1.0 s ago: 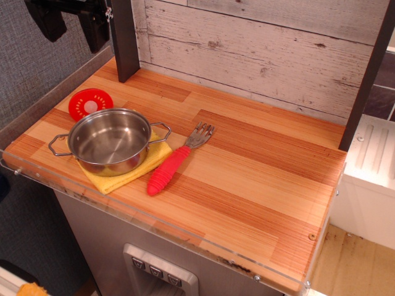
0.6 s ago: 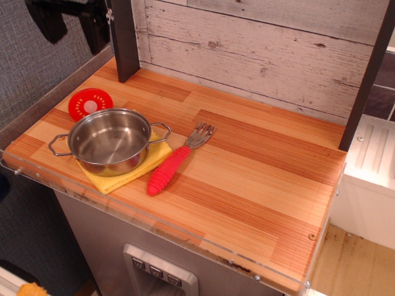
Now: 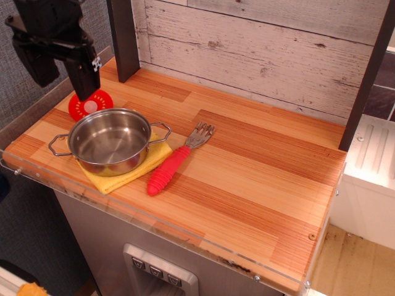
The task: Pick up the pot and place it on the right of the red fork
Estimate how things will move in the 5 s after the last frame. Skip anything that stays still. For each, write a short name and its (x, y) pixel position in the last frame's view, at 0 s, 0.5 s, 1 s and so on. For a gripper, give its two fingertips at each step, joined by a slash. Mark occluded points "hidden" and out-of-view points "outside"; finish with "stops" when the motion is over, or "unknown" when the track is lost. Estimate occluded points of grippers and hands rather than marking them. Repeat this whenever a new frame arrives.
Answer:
steel pot: (110, 142) (110, 142) (110, 142) (110, 142) (110, 142) (110, 142) (110, 142) (110, 142) (110, 142) (109, 142) (101, 141)
black robot gripper: (47, 83)/(87, 97) (59, 125)/(97, 143) (95, 154)/(131, 178) (118, 158)/(149, 184) (126, 157)/(144, 171) (122, 149)/(130, 152) (110, 141)/(117, 143) (107, 141)/(136, 157) (110, 147)/(143, 170) (114, 153)/(136, 169) (119, 154)/(128, 161)

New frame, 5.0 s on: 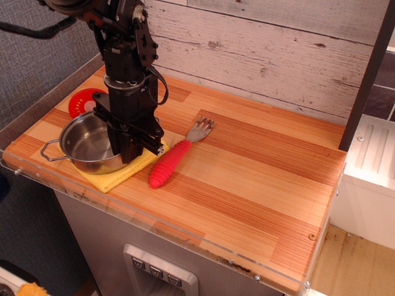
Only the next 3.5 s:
steel pot: (101, 141) (107, 134) (147, 122) (201, 159) (230, 191) (235, 197) stops
black robot gripper: (119, 154)/(128, 161) (120, 133)/(129, 140) (164, 126)/(172, 133) (216, 171)/(224, 180) (244, 211)/(251, 222) (239, 209)/(253, 226) (194, 138)/(230, 166) (123, 94)/(163, 116)

